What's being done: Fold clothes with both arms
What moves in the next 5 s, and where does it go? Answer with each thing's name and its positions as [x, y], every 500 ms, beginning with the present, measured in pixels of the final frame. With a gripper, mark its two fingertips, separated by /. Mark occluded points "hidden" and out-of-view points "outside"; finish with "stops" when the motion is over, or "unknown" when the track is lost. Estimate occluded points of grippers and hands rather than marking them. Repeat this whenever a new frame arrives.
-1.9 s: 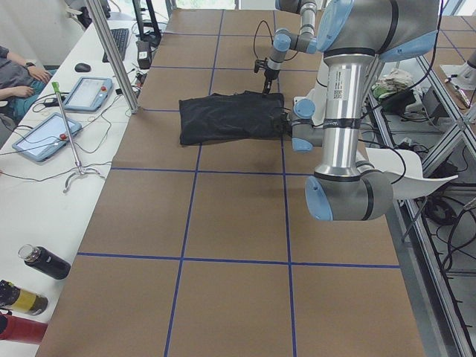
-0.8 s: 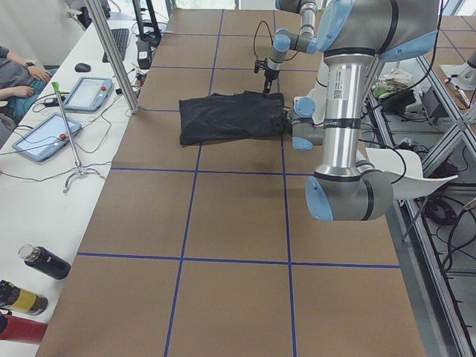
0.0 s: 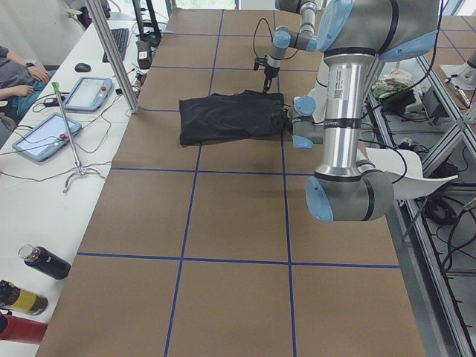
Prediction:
black garment: [231, 117] [236, 116] [241, 114] [244, 113] [238, 114] [232, 115] [226, 115] [223, 116] [220, 117] [217, 117] [213, 117]
robot's left gripper: [284, 126]/[284, 125] [286, 121]/[286, 121] [293, 114]/[293, 113] [290, 113]/[290, 112] [271, 105]/[271, 104] [248, 100]/[248, 100] [227, 103]/[227, 103] [208, 114]/[208, 113] [197, 125]/[197, 124] [188, 129]/[188, 129] [176, 130]/[176, 127]
robot's right gripper: [263, 94]/[263, 94] [265, 91]/[265, 91] [274, 83]/[274, 83] [278, 81]/[278, 81] [265, 81]/[265, 81] [248, 79]/[248, 79] [235, 80]/[235, 80] [226, 85]/[226, 85] [219, 91]/[219, 91] [218, 91]/[218, 91] [212, 91]/[213, 90]

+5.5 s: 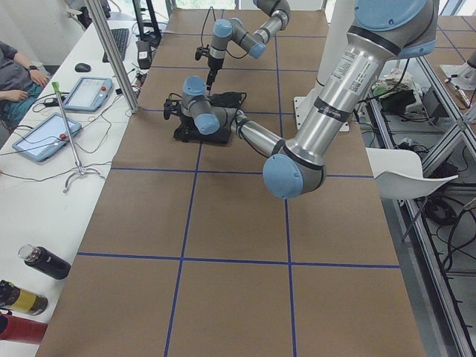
robot's left gripper: [184, 141]/[187, 125] [190, 146]/[193, 130] [190, 145]/[194, 128] [190, 143]/[194, 127] [190, 142]/[194, 126] [192, 142]/[196, 125] [193, 142]/[196, 125] [195, 138]/[200, 122] [179, 161]/[191, 147] [182, 226]/[194, 205] [208, 255]/[213, 230]
robot's right gripper: [209, 90]/[212, 82] [217, 100]/[219, 89] [214, 110]/[212, 97] [212, 111]/[208, 98] [207, 107]/[203, 95] [192, 99]/[189, 88] [181, 89]/[178, 79] [192, 84]/[188, 73] [207, 59]/[205, 49] [220, 30]/[216, 21] [233, 15]/[229, 7]

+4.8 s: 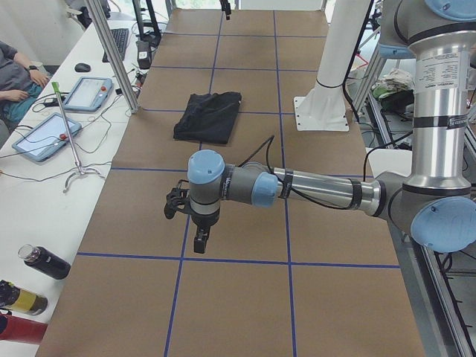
robot's left gripper: [201, 250]/[208, 225] [216, 254]/[219, 228] [218, 248]/[221, 222] [216, 240]/[220, 214] stops
robot's right gripper: [228, 19]/[223, 11] [241, 11]/[238, 4] [253, 10]/[250, 3] [251, 8]/[250, 1] [247, 4]/outside stops

